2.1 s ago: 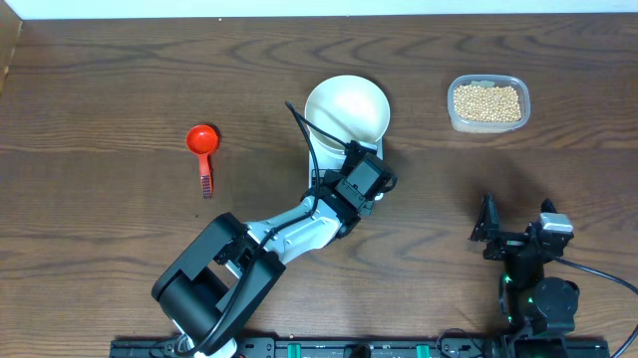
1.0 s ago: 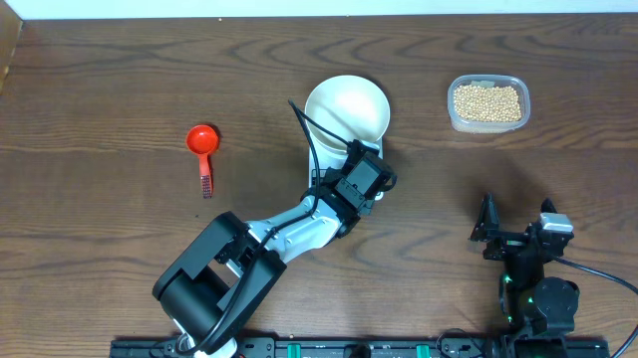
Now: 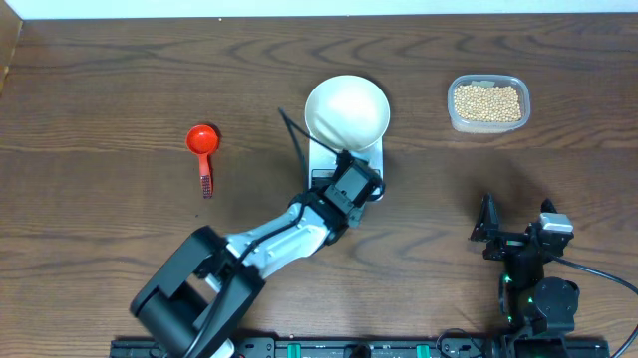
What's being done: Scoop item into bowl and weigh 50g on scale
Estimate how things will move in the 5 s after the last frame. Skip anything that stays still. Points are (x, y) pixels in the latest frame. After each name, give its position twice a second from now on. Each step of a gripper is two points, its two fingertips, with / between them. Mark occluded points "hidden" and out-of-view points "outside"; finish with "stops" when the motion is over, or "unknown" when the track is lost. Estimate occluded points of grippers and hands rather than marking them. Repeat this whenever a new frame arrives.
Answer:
robot's left gripper: (340, 191)/(342, 192) (336, 173)/(337, 174) (236, 127)/(238, 127) (118, 117)/(119, 115) (144, 83)/(145, 82) (260, 80)/(262, 80) (329, 159)/(331, 159) (347, 187)/(348, 187) (356, 182)/(358, 183) (355, 179)/(356, 180) (353, 178)/(354, 178)

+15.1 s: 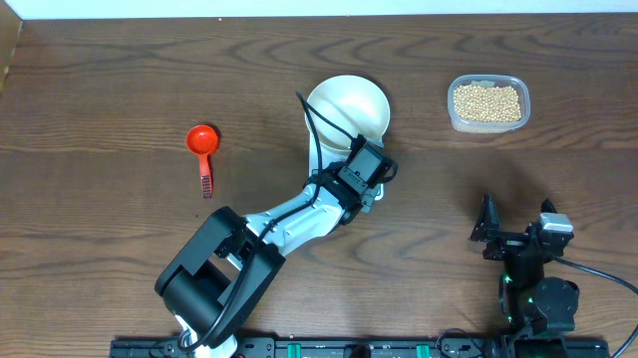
robot's left gripper: (351, 181)/(352, 182) (351, 181)/(352, 182) (350, 181)/(352, 182) (348, 182)/(350, 182) (347, 181)/(349, 181) (349, 181)/(350, 181) (336, 192)/(337, 193) (285, 144)/(287, 145) (158, 129)/(160, 128) (162, 116)/(163, 115) (169, 140)/(170, 139)

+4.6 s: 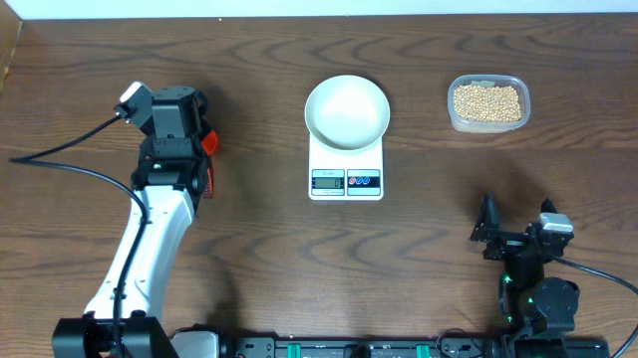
red measuring scoop: (203, 154) (203, 154) (203, 154) (203, 154) (203, 154) (205, 154) (207, 153) (208, 152) (228, 117) (253, 73) (277, 30)
robot's left gripper: (170, 119)/(171, 118) (171, 149)/(172, 147) (175, 177)/(202, 158) (181, 177)/(202, 164) (191, 173)/(209, 163) (210, 165)/(222, 160) (207, 162)/(219, 157) (209, 160)/(216, 156) (214, 148)/(215, 147) (206, 103)/(206, 103) (269, 21)/(269, 20)

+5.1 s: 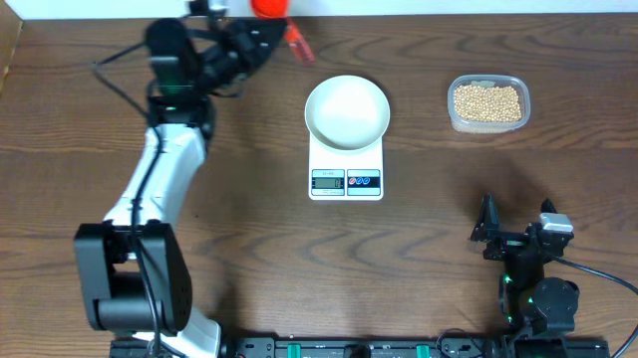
red measuring scoop: (282, 21) (332, 30) (340, 25) (336, 16) (346, 18) (355, 20) (371, 36) (374, 36) (380, 27) (378, 24) (376, 21)
robot's left gripper: (289, 21)/(289, 21) (338, 32)/(338, 32) (345, 23)/(346, 23) (342, 16)/(342, 15) (331, 3)/(332, 2) (357, 15)/(357, 14) (377, 38)/(377, 36) (382, 39)/(383, 38) (390, 31)/(390, 30) (386, 28)/(386, 26) (387, 24)/(387, 22)
robot's right gripper: (489, 196)/(543, 202) (489, 195)/(544, 201) (490, 187)/(544, 184) (497, 123)/(542, 121) (446, 46)/(478, 38) (440, 35)/(447, 47) (412, 42)/(415, 55) (408, 49)/(409, 62) (406, 50)/(407, 63) (407, 47)/(408, 59) (409, 38)/(409, 50)

